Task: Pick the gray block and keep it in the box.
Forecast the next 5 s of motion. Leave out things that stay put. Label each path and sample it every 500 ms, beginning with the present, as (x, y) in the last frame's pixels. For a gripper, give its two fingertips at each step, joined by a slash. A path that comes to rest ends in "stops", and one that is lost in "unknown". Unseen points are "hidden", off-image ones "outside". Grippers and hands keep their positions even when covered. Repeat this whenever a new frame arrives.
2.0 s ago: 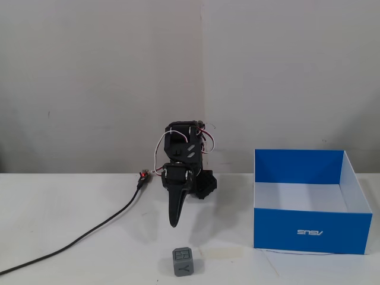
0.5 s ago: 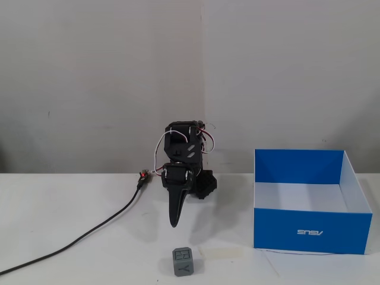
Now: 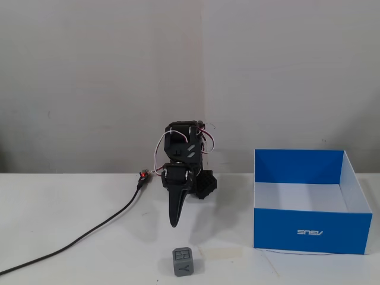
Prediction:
gray block: (183, 262) (183, 262) (183, 262) (183, 262) (183, 262) (183, 262) (183, 262) (183, 262) (183, 262) (183, 262) (188, 248)
gripper: (177, 230)/(177, 230) (183, 226)/(183, 226) (188, 216)/(188, 216) (185, 214)/(185, 214) (185, 217)/(185, 217) (186, 226)/(186, 226) (187, 234)/(186, 236) (187, 240)/(181, 251) (188, 248)/(182, 262) (188, 255)/(183, 269) (188, 256)/(184, 265)

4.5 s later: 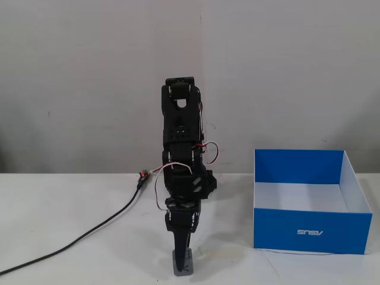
gray block: (183, 262) (188, 248) (192, 234) (217, 208) (270, 164) (301, 141) (311, 143) (317, 183) (319, 202) stops
gripper: (188, 255)/(183, 269) (188, 256)/(184, 265) (192, 245)/(189, 253) (218, 204)/(219, 207) (271, 163)/(280, 160) (299, 143)/(310, 139) (304, 149)/(317, 146) (305, 150)/(332, 143) (289, 163)/(295, 162) (246, 174)/(249, 173) (180, 198)/(180, 198)

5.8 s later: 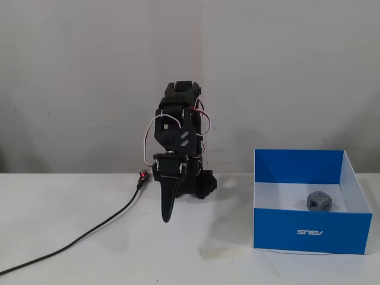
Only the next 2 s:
gripper: (170, 223)/(170, 223) (173, 230)/(173, 230) (175, 233)/(175, 233) (180, 228)/(180, 228) (180, 228)/(180, 228)

